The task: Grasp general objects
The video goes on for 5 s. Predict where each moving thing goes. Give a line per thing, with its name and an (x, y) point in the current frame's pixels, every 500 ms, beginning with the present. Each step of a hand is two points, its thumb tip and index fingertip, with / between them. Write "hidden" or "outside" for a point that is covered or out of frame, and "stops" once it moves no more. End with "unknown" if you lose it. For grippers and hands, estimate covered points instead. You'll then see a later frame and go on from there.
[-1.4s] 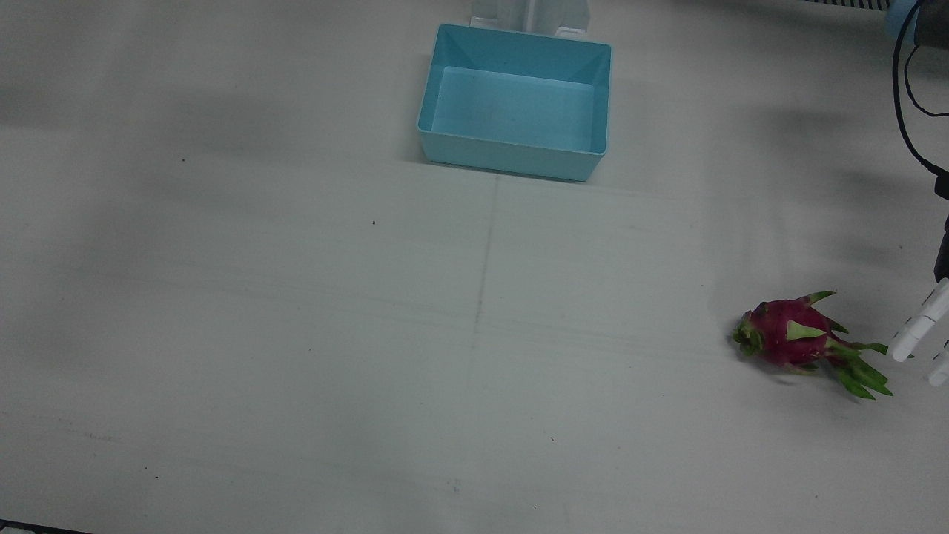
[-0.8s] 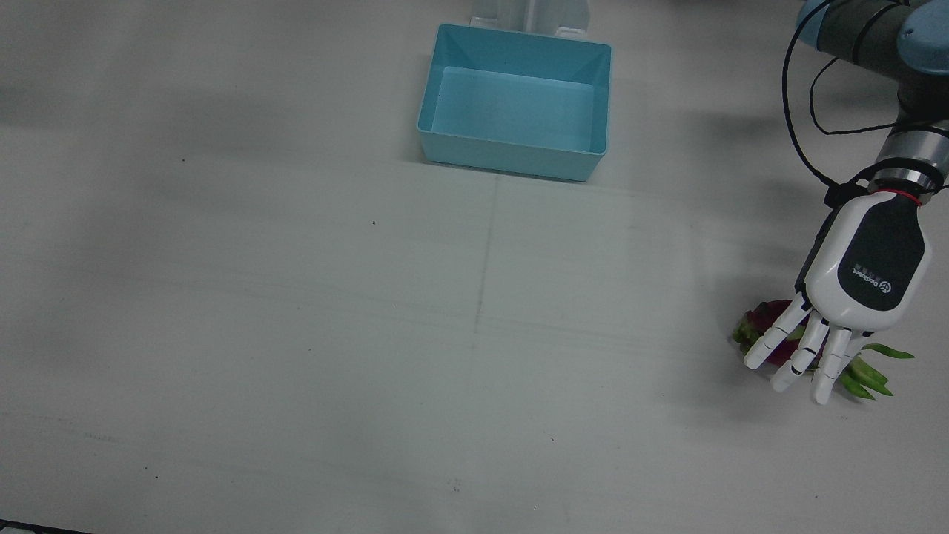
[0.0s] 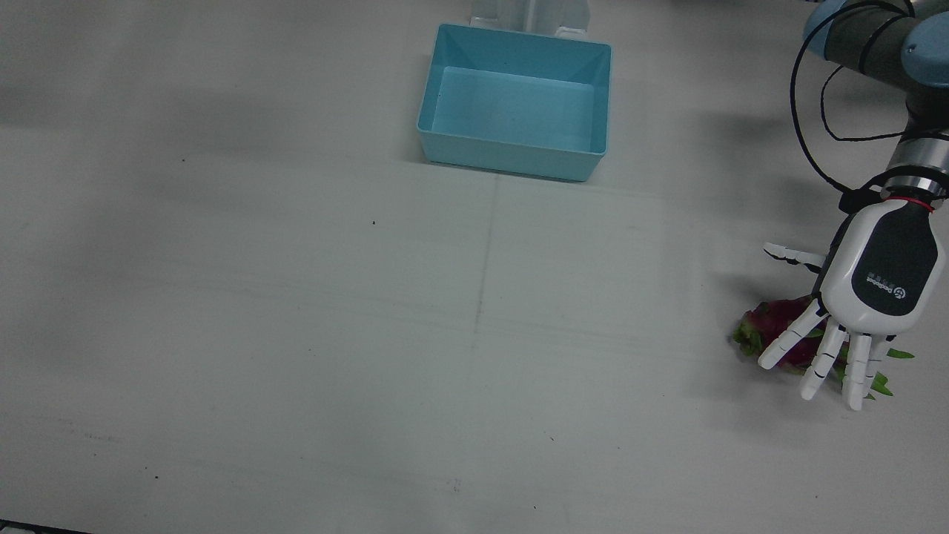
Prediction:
five-fingered robot hand: (767, 248)/(764, 363) (781, 266)/(755, 370) (796, 285)/(747, 377) (802, 295)/(741, 380) (798, 296)/(738, 377) (794, 297)/(734, 374) (791, 298)/(738, 366) (789, 300)/(743, 358) (787, 301)/(747, 351) stops

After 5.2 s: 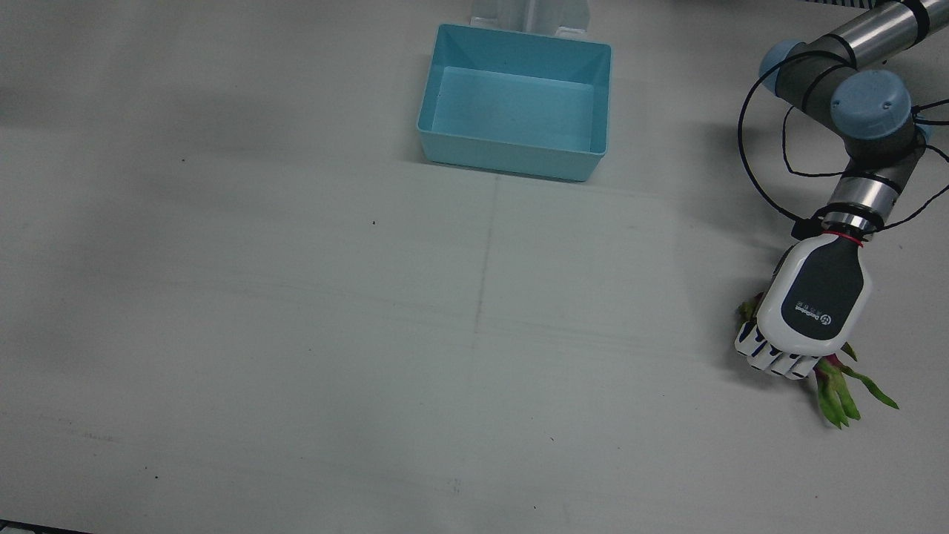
dragon fruit: (796, 335) (793, 326) (751, 297) (668, 224) (609, 138) (550, 52) (531, 23) (529, 20) (530, 24) (540, 66) (551, 107)
five-fingered robot hand: (786, 298)/(744, 343) (781, 289)/(740, 331) (742, 260)/(699, 292) (668, 190)/(623, 208) (619, 111)/(574, 118) (570, 32)/(525, 28) (554, 6)/(509, 0) (553, 3)/(507, 0) (553, 5)/(509, 2) (560, 29)/(530, 15) (568, 53)/(551, 28)

